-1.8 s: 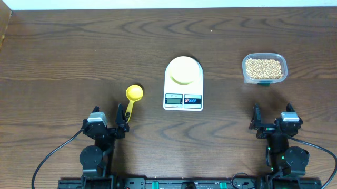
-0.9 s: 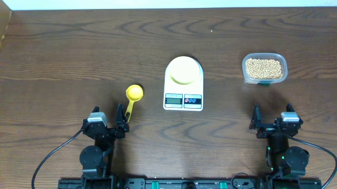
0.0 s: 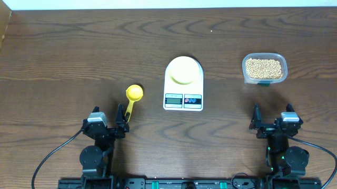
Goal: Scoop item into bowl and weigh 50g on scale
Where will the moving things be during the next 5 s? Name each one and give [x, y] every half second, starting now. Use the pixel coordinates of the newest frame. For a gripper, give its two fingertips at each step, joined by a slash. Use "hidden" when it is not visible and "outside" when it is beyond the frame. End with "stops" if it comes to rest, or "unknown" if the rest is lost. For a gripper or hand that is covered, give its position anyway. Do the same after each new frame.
robot's left gripper: [99, 107]/[121, 106] [99, 107]/[121, 106] [99, 107]/[121, 106] [100, 107]/[121, 106] [103, 108]/[124, 107] [103, 103]/[124, 102] [101, 98]/[123, 97] [101, 105]/[123, 103] [102, 105]/[124, 104] [102, 105]/[124, 104] [101, 86]/[123, 87]

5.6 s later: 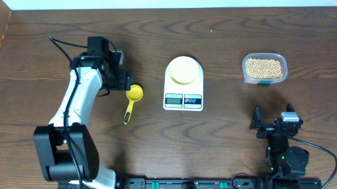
yellow measuring scoop: [133, 99] [133, 99] [133, 99] [133, 99] [133, 99] [133, 99] [133, 99] [134, 97] [135, 95] [135, 91] [136, 82]
robot's left gripper: [110, 82]/[129, 83] [112, 83]/[131, 84] [112, 83]/[131, 84] [114, 82]/[132, 86] [117, 87]/[134, 91] [118, 89]/[134, 94] [123, 87]/[130, 89] [126, 87]/[127, 87] [126, 86]/[127, 86] [126, 85]/[127, 85] [126, 82]/[127, 82]

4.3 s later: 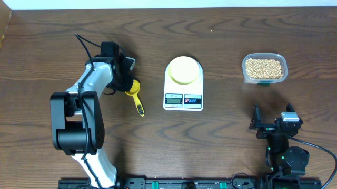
yellow measuring scoop: [135, 94] [135, 85] [134, 63] [127, 18] [126, 2] [126, 2] [126, 3] [126, 5] [127, 5] [128, 5] [133, 6]
robot's left gripper: [126, 85]/[127, 85] [126, 84]/[127, 84] [119, 52]/[120, 52] [108, 10]/[108, 9] outside outside [105, 1]/[106, 1] [106, 3]/[106, 2] [106, 3]/[107, 3] [106, 3]/[107, 3] [115, 4]/[116, 4]
robot's right gripper: [256, 105]/[286, 105] [256, 105]/[286, 105] [256, 105]/[286, 105] [256, 105]/[286, 105] [256, 105]/[286, 105] [256, 105]/[286, 105] [269, 98]/[301, 103] [275, 78]/[310, 81] [268, 42]/[293, 35] [242, 42]/[250, 24] [209, 43]/[217, 24]

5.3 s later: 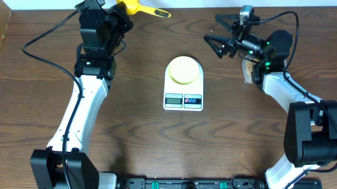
yellow measuring scoop: [141, 8] [141, 6] [157, 8] [159, 10] [160, 10] [160, 9] [164, 10] [168, 10] [165, 7] [167, 6] [170, 6]
robot's left gripper: [122, 5]/[123, 4] [121, 2]/[122, 1] [139, 3]/[139, 3] [142, 4]/[143, 3] [142, 4]/[143, 3] [142, 2]/[143, 2] [146, 6]/[147, 5] [149, 6]/[150, 5] [150, 7]/[151, 7] [153, 8]/[154, 7] [149, 16]/outside
robot's right gripper: [206, 36]/[216, 18] [209, 7]/outside [189, 10]/[196, 4] [180, 15]/[185, 7] [191, 8]/outside [186, 18]/[188, 6] [176, 26]/[178, 13] [177, 21]/[179, 9] [181, 9]/[183, 1] [182, 4]/[182, 4] [185, 4]/[185, 4]

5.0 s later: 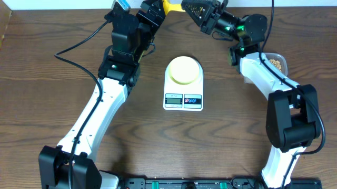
yellow measuring scoop: [170, 6] [200, 0] hidden [271, 4] [277, 4] stops
robot's left gripper: [149, 16]/outside [150, 23]/[163, 9] [149, 22]/[169, 17] [150, 24]/[171, 23] [148, 43]/[169, 46] [156, 60]/[175, 69] [163, 72]/[183, 82] [166, 77]/[185, 88] [168, 84]/[186, 95] [170, 88]/[187, 99] [170, 90]/[187, 100]
robot's right gripper: [185, 4]/[185, 4] outside outside outside outside outside outside stops

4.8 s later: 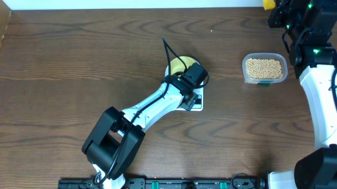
robot's left gripper: [170, 89]/[187, 100] [170, 91]/[186, 102] [171, 89]/[187, 100] [171, 88]/[188, 99] [171, 88]/[187, 99] [171, 88]/[187, 99] [171, 89]/[187, 99] [170, 89]/[186, 100] [170, 81]/[189, 93] [144, 71]/[164, 86] [138, 70]/[159, 85]

